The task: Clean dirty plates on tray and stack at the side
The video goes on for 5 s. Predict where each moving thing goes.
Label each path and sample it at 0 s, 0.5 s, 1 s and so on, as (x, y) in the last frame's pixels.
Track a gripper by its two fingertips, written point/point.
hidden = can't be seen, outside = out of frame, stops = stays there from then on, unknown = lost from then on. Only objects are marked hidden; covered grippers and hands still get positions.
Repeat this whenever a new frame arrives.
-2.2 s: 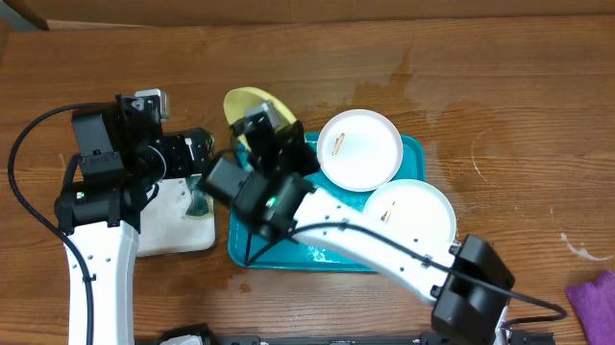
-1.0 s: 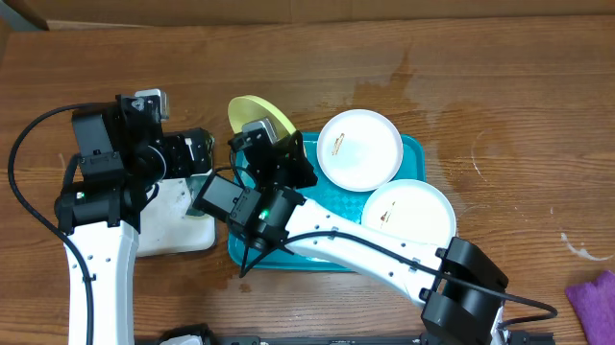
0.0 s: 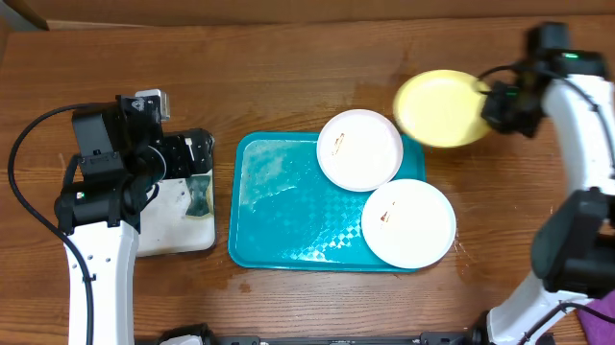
yellow plate: (444, 108) (476, 137) (488, 149) stops
pale pink plate: (359, 150) (359, 150) (359, 150) (359, 150) (359, 150) (352, 152) (341, 155) (319, 163) (318, 163) (312, 191) (314, 194)
robot's left gripper: (161, 143)/(210, 138) (161, 143)/(210, 138) (162, 143)/(210, 138) (162, 143)/(210, 138) (162, 143)/(210, 138) (162, 143)/(210, 138) (162, 143)/(210, 138) (162, 143)/(210, 138) (162, 143)/(210, 138) (165, 153)/(213, 147) (158, 173)/(207, 167)
robot's right gripper: (485, 124)/(485, 124) (532, 155)/(540, 161) (477, 141)/(498, 153) (401, 147)/(424, 150) (391, 155)/(403, 157) (392, 147)/(406, 148) (377, 161)/(387, 161) (350, 185)/(361, 184) (350, 176)/(362, 176) (355, 187)/(355, 187) (348, 193)/(364, 189)

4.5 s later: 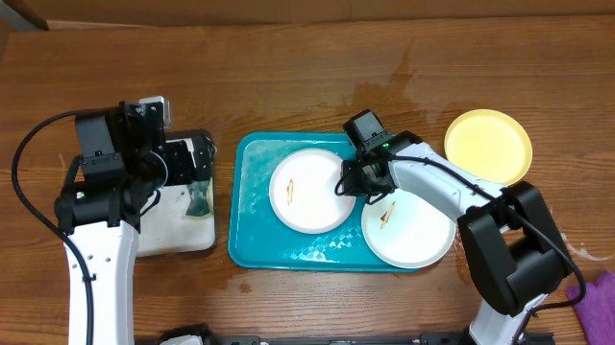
green and yellow sponge: (198, 196) (198, 196) (198, 197) (194, 197) (189, 196) (183, 196) (180, 196) (169, 195) (164, 190) stops
black tray of soapy foam: (165, 194) (165, 194) (165, 194) (162, 194) (156, 195) (151, 196) stops
robot's left gripper: (165, 153)/(213, 147) (158, 173)/(207, 167) (184, 190)/(216, 182) (194, 188)/(204, 185) (168, 177)/(193, 172) (164, 189)/(193, 182) (175, 195)/(187, 192) (154, 187)/(165, 185) (147, 187)/(178, 176) (181, 172)/(190, 168) (191, 167)/(203, 163)
robot's right gripper: (355, 187)/(355, 187) (348, 193)/(364, 189) (333, 198)/(372, 187) stops

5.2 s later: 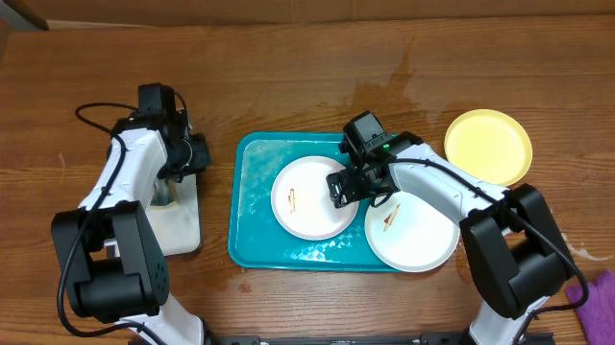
pale pink plate: (315, 197) (315, 197) (315, 197) (315, 197) (315, 197) (315, 197) (315, 197) (313, 193) (310, 186) (307, 183) (306, 181)
green and yellow sponge: (162, 188) (162, 188) (180, 183) (185, 182) (186, 182) (187, 184) (187, 186) (187, 186) (186, 185) (182, 182) (178, 177)
black tray of soapy foam: (151, 196) (151, 196) (166, 192) (172, 191) stops
robot's left gripper: (193, 166)/(201, 163) (196, 167)/(199, 166) (215, 165)/(219, 165) (217, 163)/(234, 162) (167, 167)/(196, 162) (178, 185)/(196, 182) (184, 185)/(191, 184) (187, 185)/(188, 185) (185, 181)/(185, 181) (181, 174)/(181, 174) (180, 175)/(180, 175)
robot's right gripper: (333, 198)/(372, 187) (333, 198)/(372, 187) (333, 198)/(372, 187) (333, 198)/(372, 187) (333, 197)/(372, 187) (333, 196)/(371, 186) (335, 196)/(374, 186) (350, 186)/(361, 184) (349, 177)/(349, 177) (344, 176)/(354, 176) (332, 177)/(366, 176)

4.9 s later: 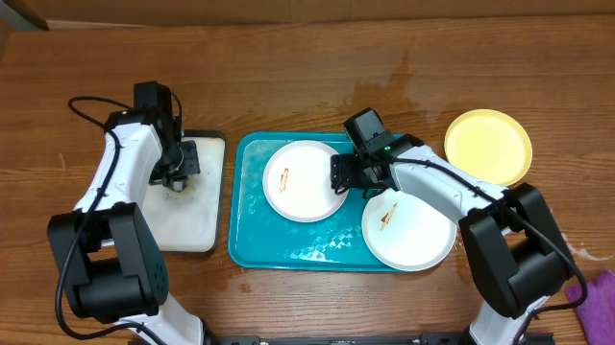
green and yellow sponge: (179, 179) (175, 168) (170, 163) (193, 166) (235, 174) (276, 183) (293, 186) (290, 188) (286, 192) stops
robot's left gripper: (180, 176)/(180, 175) (177, 167)/(177, 167) (163, 155)/(163, 155) (229, 155)/(229, 155) (303, 169)/(303, 169) (298, 183)/(298, 183) (295, 182)/(296, 183) (293, 184)/(293, 185) (282, 191)/(295, 195) (278, 192)/(289, 196) (276, 202)/(287, 205)
robot's right gripper: (333, 177)/(365, 177) (333, 174)/(363, 174) (334, 175)/(360, 175) (333, 176)/(357, 176) (338, 179)/(354, 179) (341, 180)/(351, 180) (339, 179)/(351, 179) (345, 181)/(345, 181) stops

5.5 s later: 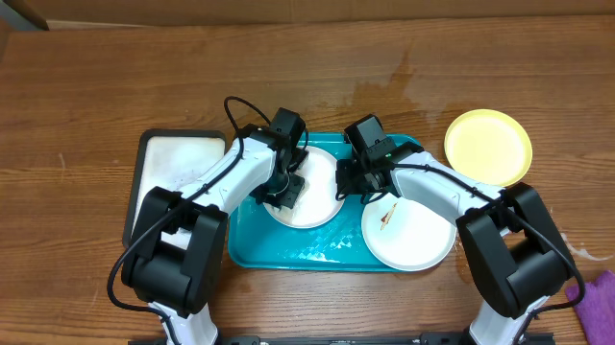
pale pink plate: (304, 187) (304, 185) (304, 179) (305, 177) (305, 177) (305, 183) (304, 186) (306, 184) (313, 170) (317, 160) (296, 138)
green and yellow sponge: (283, 195) (283, 188) (287, 177) (295, 159) (299, 136) (274, 98) (202, 162) (186, 196) stops
robot's left gripper: (281, 201)/(281, 201) (280, 193)/(280, 193) (282, 179)/(282, 179) (288, 159)/(289, 159) (289, 148)/(289, 148) (267, 105)/(268, 105) (180, 183)/(180, 183) (187, 197)/(188, 197) stops
robot's right gripper: (344, 182)/(345, 182) (345, 182)/(345, 182) (346, 182)/(346, 182) (347, 180)/(347, 180) (347, 180)/(347, 180) (345, 181)/(346, 181) (333, 184)/(352, 185) (347, 190)/(347, 190) (362, 166)/(363, 166) (369, 143)/(369, 143) (329, 127)/(329, 127)

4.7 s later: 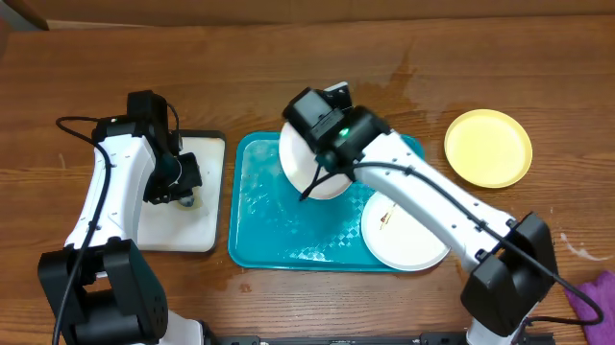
pale pink plate: (318, 155) (282, 126) (264, 116) (262, 117) (301, 117) (368, 117) (460, 120) (494, 137) (488, 147) stops
robot's right gripper: (357, 138)/(357, 138) (316, 120)/(316, 120) (302, 122)/(302, 122) (305, 120)/(305, 120) (307, 131)/(307, 131) (389, 124)/(389, 124) (528, 136)/(528, 136) (533, 142)/(554, 159) (492, 170)/(518, 186) (453, 222)/(472, 231) (451, 233)/(459, 238)

